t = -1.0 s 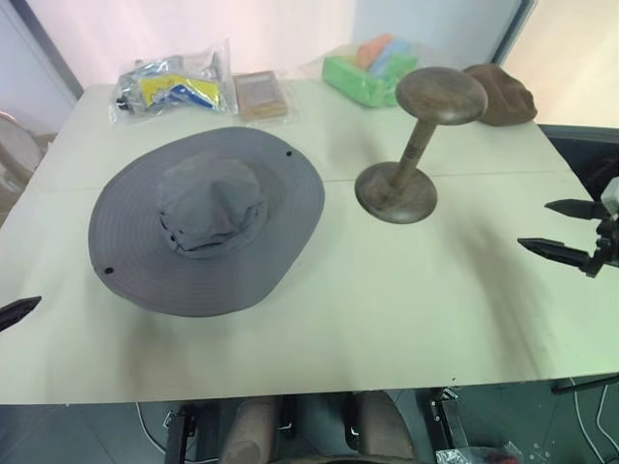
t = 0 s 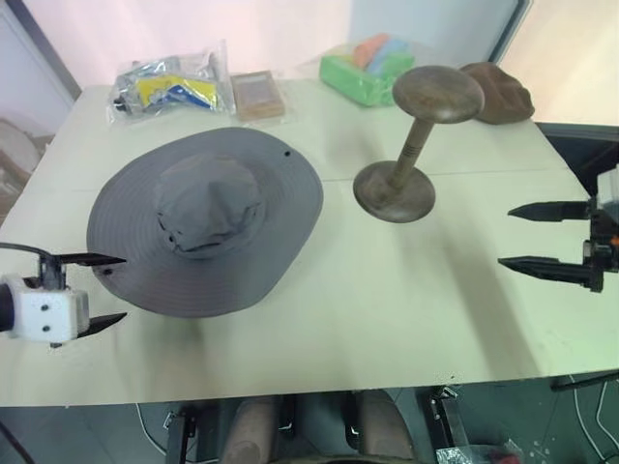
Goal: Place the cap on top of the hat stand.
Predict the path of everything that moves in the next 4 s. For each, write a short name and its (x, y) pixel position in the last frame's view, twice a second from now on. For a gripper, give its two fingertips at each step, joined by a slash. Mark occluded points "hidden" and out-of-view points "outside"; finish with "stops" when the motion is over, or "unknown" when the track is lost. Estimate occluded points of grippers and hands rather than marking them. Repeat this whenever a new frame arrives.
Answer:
gray wide-brimmed hat: (206, 220) (217, 210) (230, 197) (256, 152) (361, 28) (489, 107) (493, 127) (477, 154) (473, 158)
left gripper: (127, 260)/(127, 313) (159, 253)/(156, 290) (190, 243)/(187, 260) (227, 197)/(225, 202) (319, 57)/(320, 60) (409, 124)/(407, 128) (422, 136)/(420, 140) (391, 177)/(389, 180) (392, 171)/(376, 192)
right gripper: (507, 213)/(497, 260) (496, 209)/(490, 260) (490, 201)/(483, 255) (506, 185)/(492, 240) (575, 150)/(546, 208) outside outside outside outside

